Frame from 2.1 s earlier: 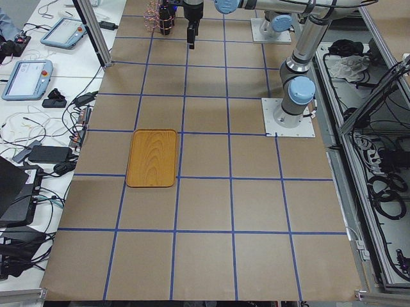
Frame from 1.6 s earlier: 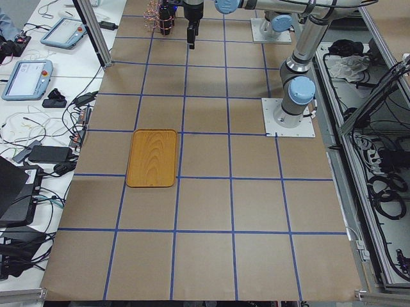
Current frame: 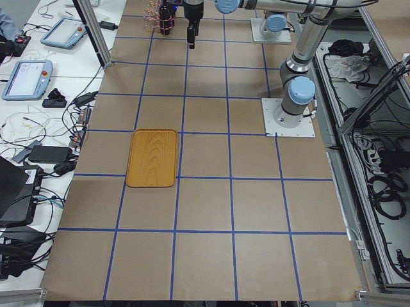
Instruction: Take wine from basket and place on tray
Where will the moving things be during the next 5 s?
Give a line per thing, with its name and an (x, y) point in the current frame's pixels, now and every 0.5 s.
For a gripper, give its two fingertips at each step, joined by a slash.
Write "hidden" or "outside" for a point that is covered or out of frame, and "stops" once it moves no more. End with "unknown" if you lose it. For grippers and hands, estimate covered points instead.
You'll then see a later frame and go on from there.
dark wine bottle: (168, 12) (168, 12) (168, 12) (168, 12) (168, 11) (168, 8) (168, 6) hidden hidden hidden (175, 6)

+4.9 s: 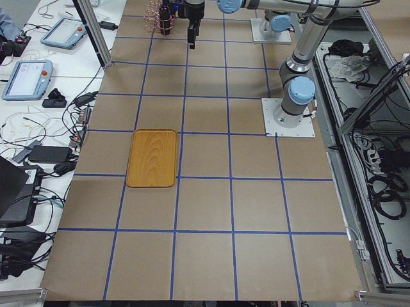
dark wine bottle: (174, 3) (182, 20) (190, 38) (196, 48) (202, 55) stops
robot's left gripper: (193, 49)/(196, 36) (192, 48)/(196, 36) (191, 48)/(195, 36) (191, 50)/(195, 37) (191, 51)/(195, 38) (192, 51)/(195, 38) (192, 51)/(195, 38) (194, 50)/(195, 37) (201, 39)/(201, 27) (203, 40)/(204, 29) (204, 43)/(205, 32)
robot's right gripper: outside outside (193, 20)/(194, 17) (201, 32)/(202, 29) (204, 39)/(205, 36) (205, 41)/(207, 38) (203, 35)/(206, 26) (190, 12)/(191, 3) outside outside outside

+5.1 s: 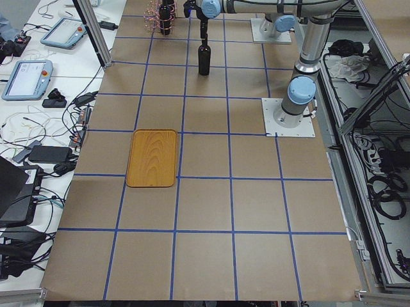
dark wine bottle: (204, 57) (204, 56) (203, 56) (197, 61) (184, 74) (175, 94) (166, 116) (157, 128) (151, 136) stops
robot's left gripper: (204, 43)/(205, 32) (205, 43)/(206, 35) (206, 41)/(206, 37) (200, 41)/(201, 37) (184, 53)/(185, 49) (174, 78)/(176, 73) (160, 103)/(162, 98) (150, 118)/(152, 112) (148, 125)/(150, 118) (148, 127)/(150, 121) (149, 128)/(150, 122)

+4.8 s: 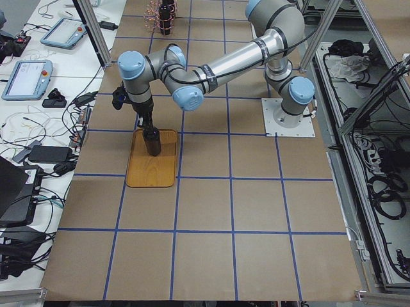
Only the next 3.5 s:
robot's left gripper: (148, 128)/(150, 122) (149, 129)/(151, 122) (150, 124)/(153, 110) (160, 89)/(163, 76) (178, 57)/(179, 44) (188, 40)/(190, 27) (188, 39)/(190, 26) (192, 39)/(195, 26)

